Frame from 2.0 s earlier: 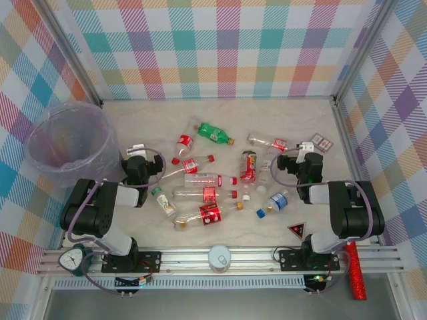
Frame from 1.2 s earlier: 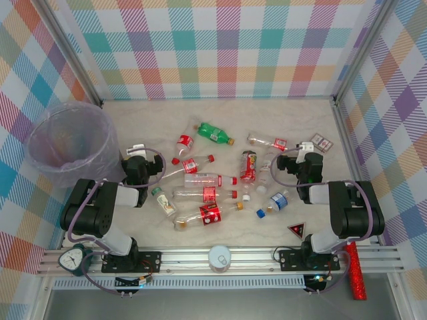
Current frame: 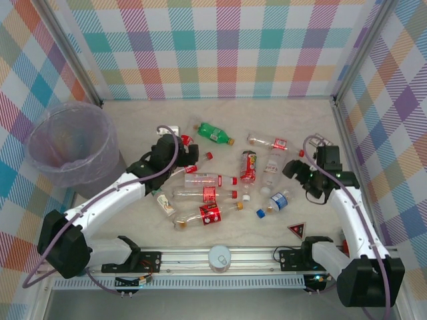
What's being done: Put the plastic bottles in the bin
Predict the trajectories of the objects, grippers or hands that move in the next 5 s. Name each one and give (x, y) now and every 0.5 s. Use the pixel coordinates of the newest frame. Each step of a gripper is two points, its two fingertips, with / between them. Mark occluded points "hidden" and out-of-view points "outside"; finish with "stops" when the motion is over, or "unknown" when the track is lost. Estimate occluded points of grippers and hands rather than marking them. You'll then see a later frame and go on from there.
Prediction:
small blue-label bottle with blue cap: (276, 203) (276, 203) (278, 205) (281, 193) (269, 166) (264, 158) (262, 157) (261, 155) (234, 131) (161, 111) (83, 113)
robot's left gripper: (167, 147)/(191, 142) (196, 153)/(219, 151) (207, 152)/(228, 150) (223, 152)/(243, 150) (248, 163)/(263, 162) (260, 165)/(273, 164) (262, 165)/(271, 164) (261, 162)/(270, 161) (246, 149)/(256, 147) (166, 110)/(179, 104) (75, 125)/(87, 113)
robot's right gripper: (290, 171)/(309, 184) (279, 191)/(294, 206) (279, 195)/(292, 207) (284, 186)/(294, 194) (268, 149)/(274, 154) (261, 149)/(267, 154) (259, 147)/(267, 154) (263, 138)/(273, 147) (277, 113)/(290, 125) (267, 120)/(282, 130) (263, 122)/(278, 130)

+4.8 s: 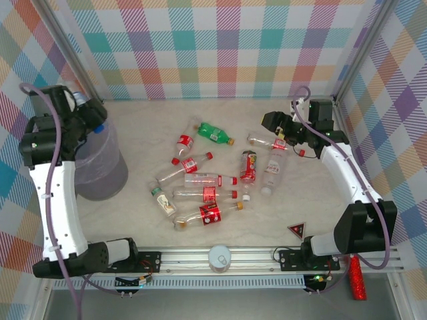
small blue-label bottle with blue cap: (83, 107) (83, 123) (83, 133) hidden hidden hidden hidden hidden hidden hidden hidden
gray bin with translucent liner: (76, 149) (76, 149) (83, 149) (108, 142) (128, 129) (132, 125) (132, 126) stops
robot's left gripper: (83, 117)/(96, 105) (74, 136)/(86, 127) (93, 158)/(106, 151) (133, 153)/(145, 147) (151, 138)/(162, 133) (144, 143)/(155, 138) (138, 144)/(156, 137) (124, 127)/(145, 120) (126, 113)/(151, 109) (197, 130)/(221, 133) (229, 144)/(249, 144)
robot's right gripper: (263, 121)/(278, 129) (265, 124)/(281, 132) (266, 125)/(283, 132) (267, 124)/(283, 132) (267, 125)/(285, 133) (267, 126)/(285, 134) (272, 127)/(290, 135) (285, 129)/(303, 139) (276, 147)/(294, 156) (271, 158)/(287, 166) (279, 157)/(291, 164)

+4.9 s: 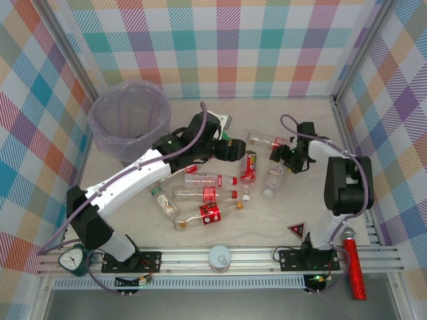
clear white-label bottle with white cap: (276, 173) (276, 171) (275, 168) (272, 165) (261, 155) (222, 122) (182, 90) (156, 93) (138, 114) (135, 122) (135, 129)
robot's left gripper: (222, 142)/(243, 142) (242, 152)/(261, 151) (265, 170)/(281, 170) (271, 172)/(283, 172) (266, 167)/(278, 166) (259, 150)/(272, 149) (215, 106)/(230, 103) (124, 96)/(140, 89) (128, 124)/(144, 120) (135, 134)/(150, 130) (134, 134)/(153, 129)
robot's right gripper: (276, 160)/(288, 166) (283, 151)/(294, 157) (273, 151)/(281, 157) (271, 149)/(279, 157) (292, 131)/(305, 140) (295, 130)/(309, 143) (295, 129)/(309, 142) (293, 130)/(307, 142) stops

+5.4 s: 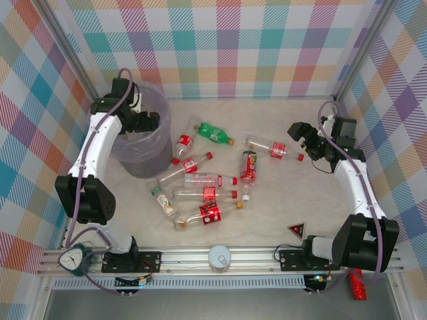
red-label bottle with white cap: (248, 173) (248, 173) (248, 173) (249, 173) (255, 170) (262, 168) (261, 169) (260, 169) (260, 165) (256, 152) (220, 114)
robot's left gripper: (131, 127)/(154, 121) (120, 122)/(146, 115) (143, 126)/(172, 123) (205, 153)/(232, 155) (225, 164)/(248, 163) (246, 170)/(265, 166) (255, 168)/(271, 163) (259, 168)/(270, 165) (256, 168)/(266, 165) (255, 156)/(265, 154) (231, 114)/(242, 112)
robot's right gripper: (292, 130)/(305, 142) (286, 129)/(300, 141) (255, 148)/(274, 155) (245, 161)/(262, 166) (250, 158)/(261, 162) (266, 149)/(275, 153) (261, 151)/(269, 155) (260, 150)/(272, 157) (280, 142)/(295, 151) (289, 128)/(304, 141) (288, 127)/(303, 140)

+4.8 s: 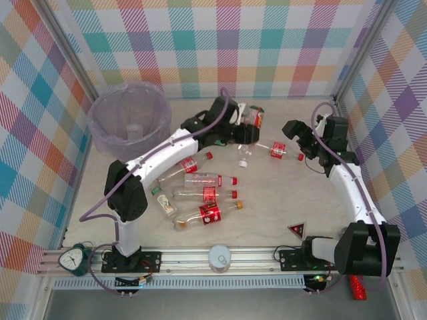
red-label bottle with white cap: (250, 133) (159, 77) (139, 105) (134, 123) (137, 124) (146, 133) (148, 136) stops
robot's left gripper: (247, 132)/(257, 131) (165, 80)/(176, 75) (113, 101)/(125, 95) (127, 125)/(139, 122) (132, 127)/(144, 123) (128, 125)/(148, 119) (116, 115)/(139, 108) (123, 121)/(149, 114) (143, 140)/(166, 136) (146, 136)/(167, 132) (161, 129)/(179, 123)
robot's right gripper: (288, 127)/(303, 140) (284, 126)/(297, 139) (284, 126)/(297, 139) (283, 126)/(296, 139) (281, 127)/(294, 140) (280, 125)/(294, 138) (282, 125)/(301, 134) (283, 146)/(303, 139) (278, 157)/(295, 148) (277, 162)/(291, 154) (278, 149)/(290, 144)

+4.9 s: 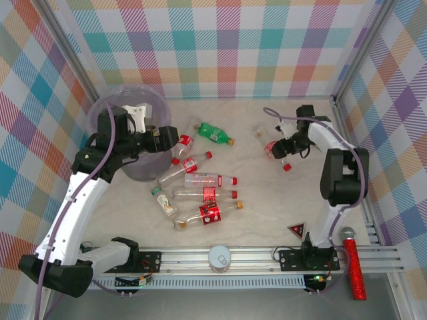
clear cola bottle with red cap: (271, 146) (268, 148) (269, 147) (276, 140) (270, 125) (256, 118) (249, 119) (248, 119) (246, 112) (198, 90) (134, 75)
robot's left gripper: (157, 133)/(176, 127) (183, 124)/(200, 117) (190, 123)/(208, 117) (205, 127)/(221, 119) (229, 122)/(244, 111) (243, 113)/(257, 102) (249, 106)/(257, 98) (248, 105)/(255, 98) (246, 101)/(253, 96) (201, 75)/(208, 70) (104, 65)/(112, 58)
robot's right gripper: (278, 155)/(290, 149) (271, 154)/(290, 150) (265, 161)/(281, 157) (271, 156)/(283, 156) (267, 131)/(277, 132) (249, 130)/(256, 131) (246, 131)/(253, 132) (246, 132)/(259, 131) (267, 126)/(288, 124) (270, 126)/(291, 127) (266, 128)/(286, 131)

